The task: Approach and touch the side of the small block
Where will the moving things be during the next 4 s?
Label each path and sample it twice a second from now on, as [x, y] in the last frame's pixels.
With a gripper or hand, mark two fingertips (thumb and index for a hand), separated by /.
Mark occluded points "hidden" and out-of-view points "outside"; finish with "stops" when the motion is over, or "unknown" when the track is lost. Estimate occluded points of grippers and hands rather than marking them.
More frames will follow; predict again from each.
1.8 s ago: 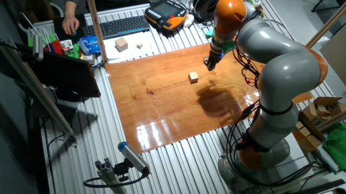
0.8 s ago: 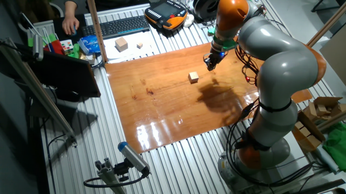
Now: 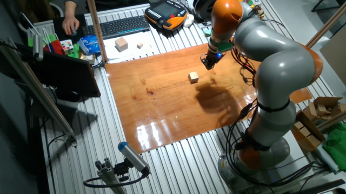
robot gripper: [208, 70]/[211, 68] [207, 70]/[210, 69] [205, 71]/[208, 70] [203, 73]/[206, 71] [200, 75]/[203, 74] [198, 78]/[201, 76] [199, 78]/[202, 77] [202, 78]/[204, 76] [202, 78]/[205, 76]
human hand: [78, 26]/[74, 32] [78, 26]/[74, 32] [78, 26]/[74, 32] [78, 26]/[74, 32] [78, 26]/[74, 32] [78, 26]/[74, 32] [78, 26]/[74, 32] [88, 20]/[84, 24] [125, 15]/[126, 20]

